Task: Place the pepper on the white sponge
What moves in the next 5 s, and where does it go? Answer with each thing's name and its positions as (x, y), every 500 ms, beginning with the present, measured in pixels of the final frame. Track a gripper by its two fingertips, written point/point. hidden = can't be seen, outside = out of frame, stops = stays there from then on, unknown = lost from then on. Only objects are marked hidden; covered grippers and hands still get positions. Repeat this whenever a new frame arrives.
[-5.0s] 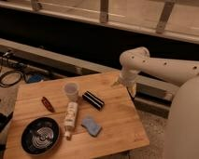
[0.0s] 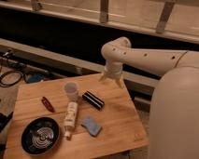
robot's right gripper: (101, 82)/(122, 88) (100, 81)/(121, 87) (99, 81)/(119, 86) (97, 80)/(118, 85) (95, 80)/(116, 84) (92, 76)/(113, 80) (69, 70)/(91, 72) (59, 71)/(81, 72) (46, 74)/(69, 73) (38, 76)/(62, 74) (35, 79)/(60, 77)

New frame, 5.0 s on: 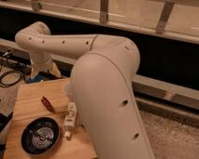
robot's right gripper: (35, 79)/(60, 77) (28, 85)/(53, 82) (18, 90)/(44, 87) (18, 91)/(43, 88) (17, 94)/(41, 93) (18, 95)/(42, 95) (21, 97)/(44, 98) (28, 100)/(51, 102) (34, 100)/(56, 102) (32, 101)/(54, 102) (33, 105)/(54, 102)

